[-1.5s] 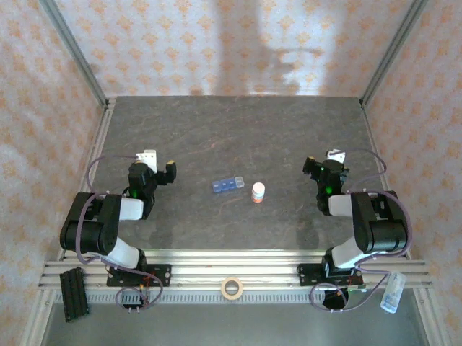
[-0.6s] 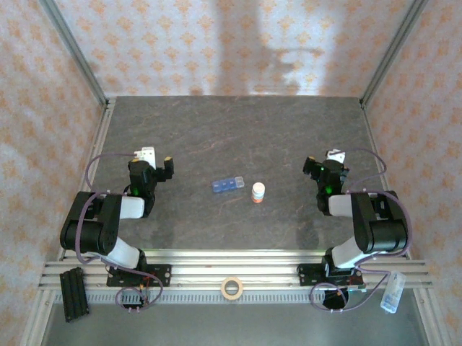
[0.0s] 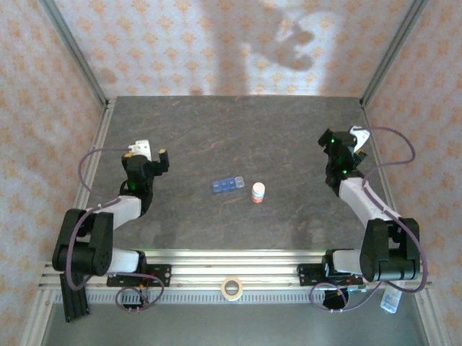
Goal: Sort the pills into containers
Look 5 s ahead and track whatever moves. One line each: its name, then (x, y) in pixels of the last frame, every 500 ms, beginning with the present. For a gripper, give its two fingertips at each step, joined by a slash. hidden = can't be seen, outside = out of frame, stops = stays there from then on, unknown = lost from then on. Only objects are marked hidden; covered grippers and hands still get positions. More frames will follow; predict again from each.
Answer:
white pill bottle with orange label: (258, 192) (258, 192) (258, 192) (258, 192) (264, 191) (270, 190) (274, 189) stops
robot's left gripper: (134, 154)/(160, 151) (134, 139)/(160, 130) (147, 152)/(173, 144) (149, 153)/(174, 145) (149, 153)/(174, 145) (150, 153)/(175, 145) (152, 154)/(176, 146) (153, 157)/(177, 148) (149, 159)/(173, 150) stops
robot's right gripper: (333, 134)/(355, 149) (300, 140)/(322, 153) (258, 185)/(283, 185) (253, 200)/(278, 196) (254, 196)/(279, 191) (265, 187)/(290, 185) (266, 172)/(292, 171) (231, 160)/(256, 159) (221, 173)/(243, 172) (218, 177)/(240, 176) (218, 195)/(239, 194)

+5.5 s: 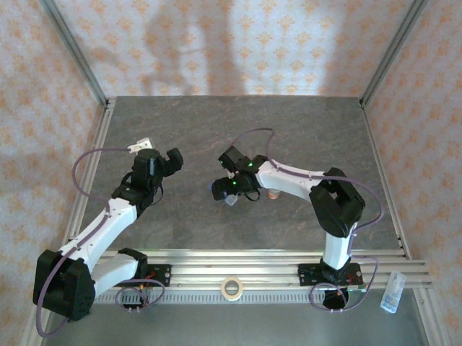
blue pill organizer: (224, 194) (223, 193) (223, 193) (225, 192) (228, 190) (229, 180) (224, 169) stops
robot's left gripper: (150, 162)/(174, 152) (150, 163)/(174, 153) (151, 163)/(174, 152) (151, 165)/(175, 154) (154, 165)/(176, 153) (173, 158)/(190, 145) (195, 150)/(204, 136) (208, 155)/(217, 141) (213, 157)/(223, 144) (216, 156)/(226, 143) (222, 153)/(231, 140)
robot's right gripper: (219, 194)/(241, 189) (222, 198)/(239, 189) (223, 202)/(237, 194) (223, 201)/(235, 194) (226, 199)/(234, 194) (229, 182)/(237, 179) (221, 176)/(229, 174) stops

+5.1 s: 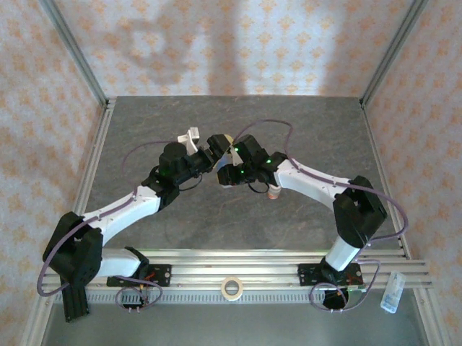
blue pill organizer: (224, 170) (228, 179) (231, 188) (232, 191) (237, 186) (239, 182) stops
robot's left gripper: (222, 152)/(231, 140) (192, 149)/(204, 135) (184, 162)/(199, 147) (184, 164)/(199, 149) (184, 164)/(199, 149) (184, 164)/(199, 150) (183, 162)/(205, 153) (188, 168)/(214, 170) (203, 172)/(227, 181) (206, 175)/(229, 185) (204, 175)/(226, 186)
robot's right gripper: (220, 178)/(228, 177) (226, 185)/(235, 183) (230, 197)/(239, 193) (228, 201)/(244, 192) (245, 192)/(261, 181) (249, 183)/(265, 174) (251, 172)/(269, 168) (246, 176)/(264, 172) stops

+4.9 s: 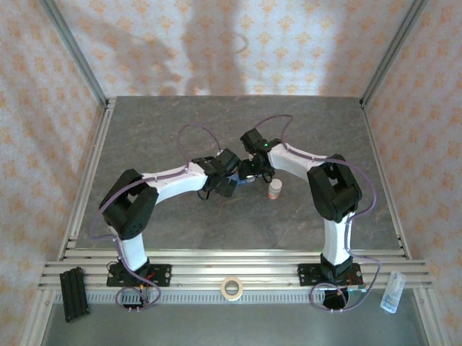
robot's left gripper: (204, 176)/(226, 186) (199, 169)/(222, 178) (198, 163)/(222, 171) (200, 162)/(224, 169) (199, 155)/(225, 157) (204, 179)/(228, 180) (215, 183)/(238, 183) (221, 179)/(244, 178) (227, 174)/(250, 174) (229, 172)/(252, 172) (217, 164)/(241, 166)
robot's right gripper: (244, 176)/(262, 173) (244, 176)/(261, 173) (244, 176)/(261, 173) (244, 175)/(261, 173) (241, 161)/(261, 159) (262, 171)/(288, 171) (281, 173)/(309, 175) (277, 177)/(304, 179) (276, 183)/(303, 185) (275, 183)/(302, 186) (266, 178)/(290, 179)

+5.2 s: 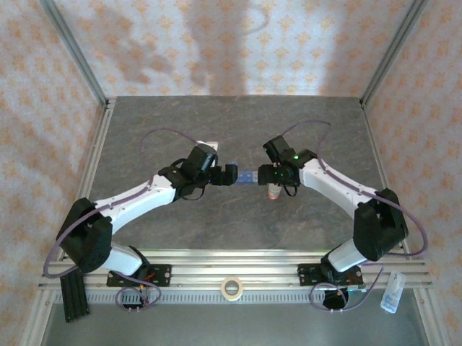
white pill bottle with orange label: (274, 189) (274, 189) (274, 189) (274, 189) (274, 188) (274, 185) (270, 176) (265, 166) (257, 158) (251, 156) (245, 158)
robot's left gripper: (209, 169)/(233, 170) (202, 170)/(226, 171) (202, 170)/(226, 171) (202, 171)/(226, 171) (202, 171)/(227, 172) (205, 167)/(229, 168) (204, 156)/(229, 161) (208, 147)/(232, 158) (210, 150)/(232, 164) (216, 150)/(236, 166) (222, 149)/(241, 167)
robot's right gripper: (265, 179)/(286, 179) (267, 184)/(284, 184) (269, 185)/(282, 185) (271, 187)/(281, 186) (271, 187)/(281, 186) (271, 184)/(281, 183) (269, 179)/(279, 178) (262, 163)/(272, 163) (253, 154)/(263, 154) (247, 150)/(257, 150) (240, 152)/(250, 153)

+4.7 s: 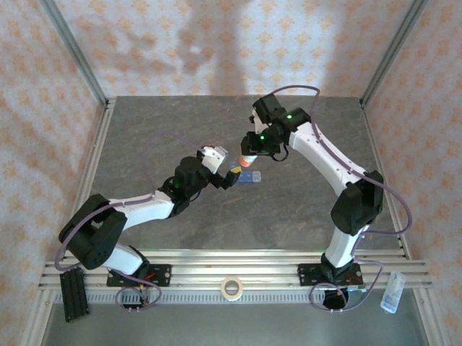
white pill bottle with orange label: (248, 156) (243, 159) (238, 161) (238, 160) (238, 160) (238, 159) (238, 159) (239, 159) stops
robot's left gripper: (218, 150)/(238, 167) (224, 150)/(242, 168) (228, 153)/(242, 167) (230, 153)/(243, 167) (231, 155)/(243, 167) (233, 157)/(242, 166) (234, 159)/(242, 166) stops
robot's right gripper: (245, 153)/(255, 153) (237, 155)/(246, 155) (233, 158)/(242, 160) (233, 157)/(242, 159) (233, 157)/(242, 159) (233, 156)/(242, 158) (242, 147)/(258, 155) (257, 138)/(271, 150) (248, 138)/(261, 149) (244, 143)/(255, 151) (242, 146)/(251, 153)

